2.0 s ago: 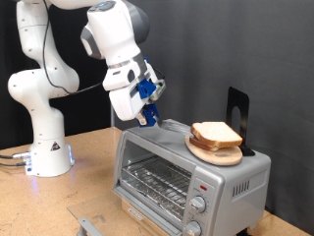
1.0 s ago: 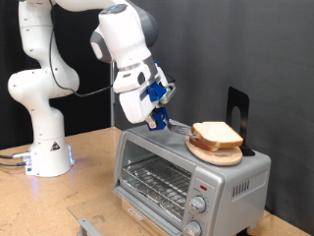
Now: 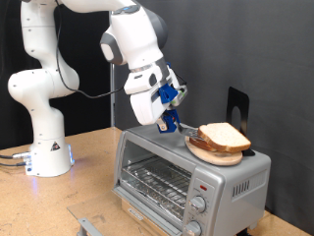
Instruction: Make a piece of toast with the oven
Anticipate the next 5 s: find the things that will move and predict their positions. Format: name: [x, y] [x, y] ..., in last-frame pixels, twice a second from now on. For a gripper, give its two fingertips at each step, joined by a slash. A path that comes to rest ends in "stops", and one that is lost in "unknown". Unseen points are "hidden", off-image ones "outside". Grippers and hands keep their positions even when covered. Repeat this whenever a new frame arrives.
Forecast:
slice of white bread: [224, 137] [224, 138] [225, 138] [227, 138] [230, 136] [233, 134] [236, 129] [239, 120] [230, 115] [219, 119] [210, 124]
metal spatula with blue grip: [185, 129] [188, 130] [191, 130] [195, 130] [200, 128] [203, 126] [206, 124] [207, 120] [202, 120] [190, 123] [179, 126]
gripper: [166, 128]/[172, 120] [169, 129]/[175, 121] [171, 129]/[177, 122] [175, 130]/[181, 123] [180, 128]/[186, 121] [183, 126]/[188, 119] [185, 125]/[190, 118] [187, 120]/[191, 113] [182, 121]/[185, 114] [168, 126]/[172, 118] [159, 130]/[164, 123]

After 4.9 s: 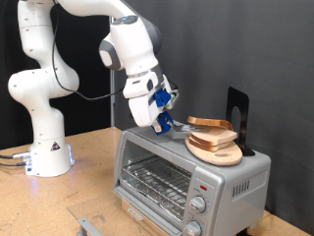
metal spatula with blue grip: [180, 126] [176, 126] [170, 126] [164, 126] [164, 122] [171, 119] [172, 119] [174, 119] [176, 119] [176, 118] [176, 116]
gripper: [160, 129]/[165, 122] [156, 130]/[161, 123] [150, 129]/[154, 121] [142, 127]/[146, 120] [145, 121]/[149, 115] [152, 118]/[155, 112] [154, 120]/[158, 114] [156, 119]/[159, 113] [157, 117]/[161, 111] [157, 116]/[161, 110] [158, 114]/[161, 108]

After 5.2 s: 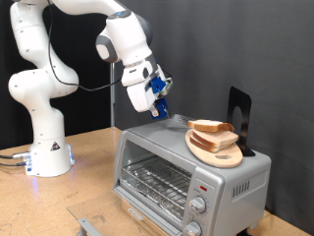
metal spatula with blue grip: [176, 116] [176, 116] [176, 115] [173, 115] [171, 115] [172, 113] [173, 113] [174, 114] [175, 116] [177, 118] [184, 119]
gripper: [157, 114]/[161, 108] [156, 116]/[160, 110] [157, 113]/[161, 108] [153, 114]/[158, 109] [150, 115]/[155, 109] [151, 111]/[156, 105] [154, 109]/[159, 103] [154, 112]/[160, 106] [154, 114]/[160, 108] [155, 116]/[161, 110] [163, 115]/[168, 109]

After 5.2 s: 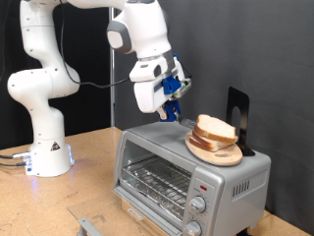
slice of white bread: [215, 128] [217, 129] [217, 124] [214, 115] [214, 117] [211, 120] [209, 125] stops
metal spatula with blue grip: [187, 119] [195, 123] [200, 122] [197, 111] [188, 111] [178, 116] [167, 123] [160, 125] [158, 124] [167, 121] [174, 121]
gripper: [166, 117]/[172, 111] [174, 123]/[181, 116] [182, 120]/[186, 113] [177, 109]/[180, 102] [169, 109]/[174, 102] [157, 114]/[162, 107] [147, 122]/[152, 115] [139, 124]/[145, 117] [139, 122]/[143, 115] [150, 121]/[154, 115] [161, 123]/[166, 117]

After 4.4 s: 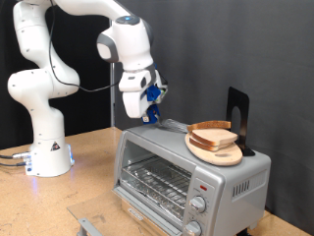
metal spatula with blue grip: [166, 121] [172, 121] [179, 120] [180, 121] [179, 121] [182, 118] [184, 115] [184, 113] [182, 113] [180, 114] [180, 114]
gripper: [148, 119]/[152, 113] [159, 123]/[164, 117] [165, 119]/[170, 113] [162, 118]/[167, 112] [161, 119]/[165, 113] [165, 115]/[168, 109] [166, 114]/[169, 108] [166, 110]/[170, 104] [163, 111]/[167, 104] [160, 112]/[165, 106] [160, 112]/[164, 106]

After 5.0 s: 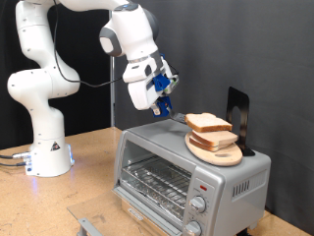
slice of white bread: [208, 122] [208, 124] [207, 126] [209, 128] [212, 128] [216, 129] [218, 123] [214, 107] [205, 103] [200, 104] [194, 103]
metal spatula with blue grip: [180, 114] [177, 117] [176, 119] [178, 123] [185, 124] [193, 125] [197, 121] [194, 106] [185, 101] [180, 102] [175, 101]
gripper: [160, 112]/[164, 106] [159, 111]/[164, 106] [155, 117]/[161, 112] [156, 121]/[162, 116] [164, 123]/[170, 118] [173, 124]/[179, 119] [177, 123]/[182, 118] [173, 105]/[178, 100] [164, 101]/[169, 96] [157, 101]/[162, 95] [151, 102]/[157, 96]

